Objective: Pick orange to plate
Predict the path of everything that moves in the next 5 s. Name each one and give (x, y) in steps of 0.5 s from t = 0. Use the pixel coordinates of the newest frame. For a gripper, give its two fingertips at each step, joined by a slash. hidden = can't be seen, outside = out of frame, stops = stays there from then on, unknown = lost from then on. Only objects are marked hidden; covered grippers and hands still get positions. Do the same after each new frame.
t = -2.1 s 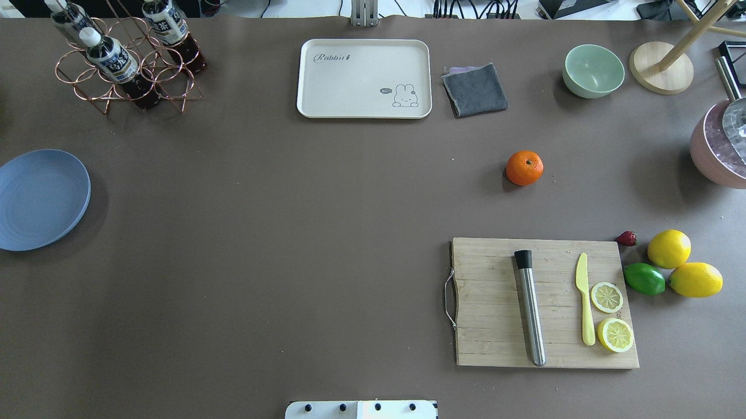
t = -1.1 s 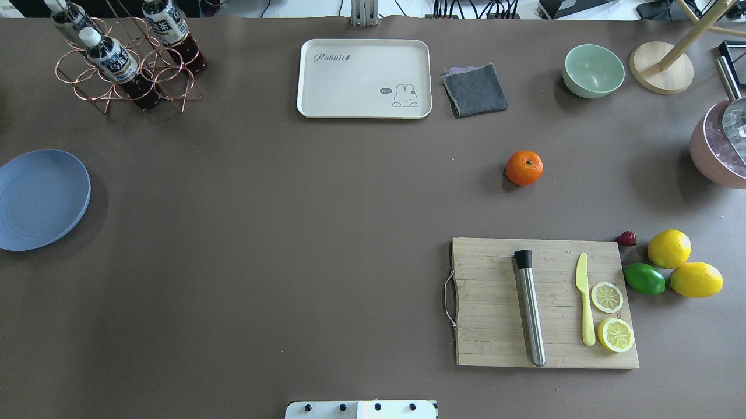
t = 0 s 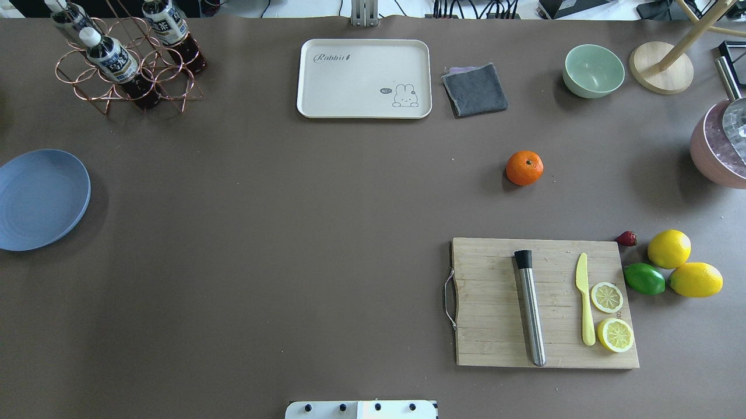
blue plate: (33, 200) (33, 200) (33, 200) (33, 200) (33, 200) (33, 200) (33, 200) (35, 201) (63, 183) (147, 169) (273, 166)
robot's left gripper: outside outside outside outside outside outside outside/(12, 188) outside/(17, 193) (17, 180)/(20, 180) (86, 148)/(87, 148) (220, 164)/(221, 163)
robot's right gripper: outside outside outside outside outside outside outside outside outside (715, 154)/outside (600, 138)/(641, 130)

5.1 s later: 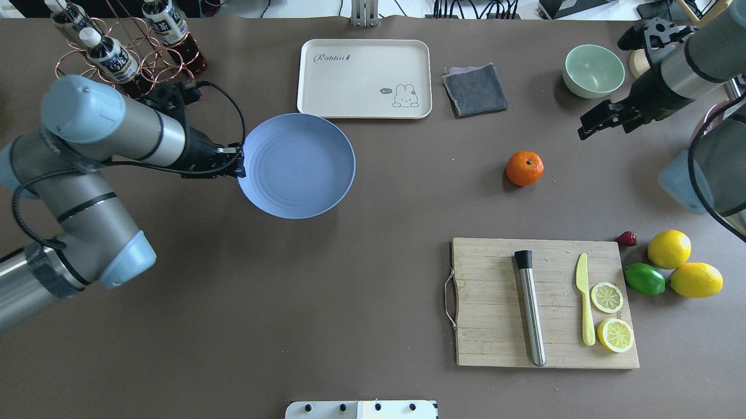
blue plate: (296, 165) (322, 186) (349, 207) (371, 225) stops
orange: (525, 168) (525, 168) (525, 168) (523, 167) (513, 163) (438, 175) (392, 201) (375, 214) (374, 219) stops
robot's left gripper: (243, 173)/(245, 173) (310, 223)/(312, 223) (320, 230)/(321, 230) (320, 232)/(322, 232) (310, 232)/(331, 228) (257, 195)/(296, 191) (216, 167)/(255, 166) (215, 165)/(254, 164) (216, 165)/(255, 164) (205, 155)/(244, 154) (120, 120)/(162, 126)
robot's right gripper: (583, 137)/(624, 130) (526, 141)/(567, 136) (509, 157)/(548, 151) (505, 171)/(542, 165) (496, 165)/(526, 161) (421, 173)/(455, 174) (369, 204)/(403, 206) (359, 213)/(392, 215) (357, 221)/(391, 222) (360, 202)/(403, 204) (482, 144)/(526, 141)

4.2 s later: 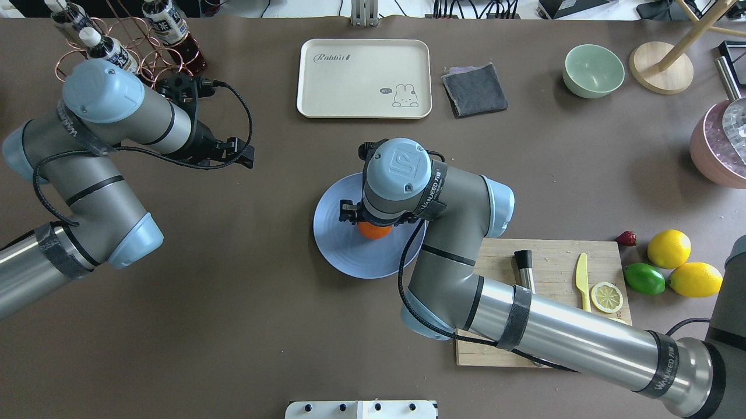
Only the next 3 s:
robot's left gripper: (215, 164)/(254, 163) (176, 138)/(216, 140) (55, 115)/(96, 125) outside outside outside outside
robot's right gripper: (353, 217)/(395, 218) (400, 173)/(444, 175) (572, 132)/(615, 124) outside outside stops

